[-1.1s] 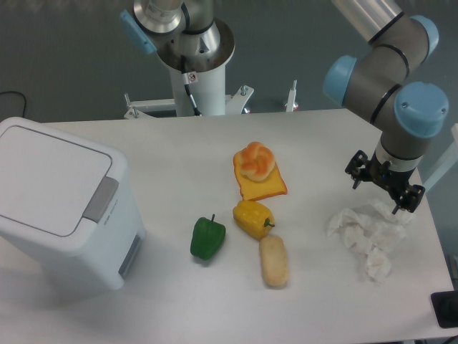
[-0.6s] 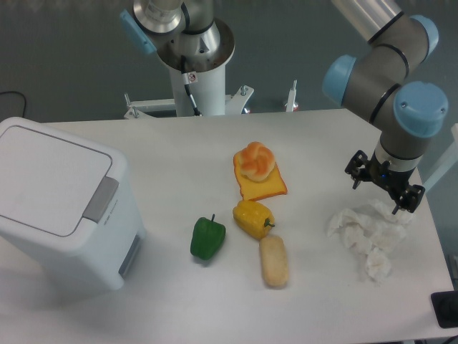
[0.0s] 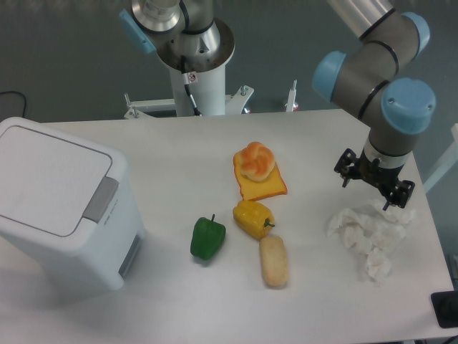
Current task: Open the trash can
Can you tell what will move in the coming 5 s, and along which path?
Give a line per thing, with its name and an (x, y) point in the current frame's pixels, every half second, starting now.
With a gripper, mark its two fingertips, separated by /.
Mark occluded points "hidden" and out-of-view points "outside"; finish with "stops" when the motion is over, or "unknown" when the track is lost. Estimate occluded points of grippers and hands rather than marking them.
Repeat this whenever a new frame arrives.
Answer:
gripper: (386, 205)/(349, 184) (362, 207)/(321, 192) (318, 214)/(274, 204) (275, 215)/(232, 209) (232, 213)/(180, 207) (172, 221)/(116, 207) (170, 222)/(115, 212) (165, 214)/(111, 204) (163, 208)/(108, 198) (162, 210)/(108, 200) (162, 212)/(108, 203)

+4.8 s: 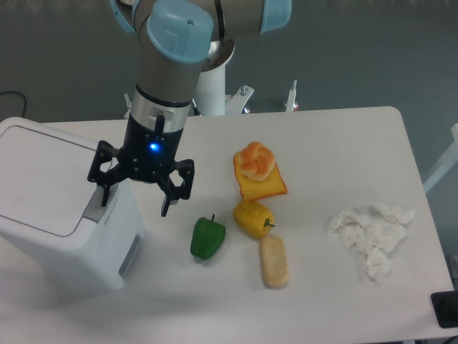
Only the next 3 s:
white trash can lid: (49, 179) (49, 179) (6, 132) (6, 140) stops
gripper: (161, 211)/(108, 202) (162, 213)/(109, 203) (162, 214)/(109, 205) (161, 213)/(108, 203) (191, 213)/(137, 205) (282, 221)/(235, 213) (342, 221)/(300, 205)

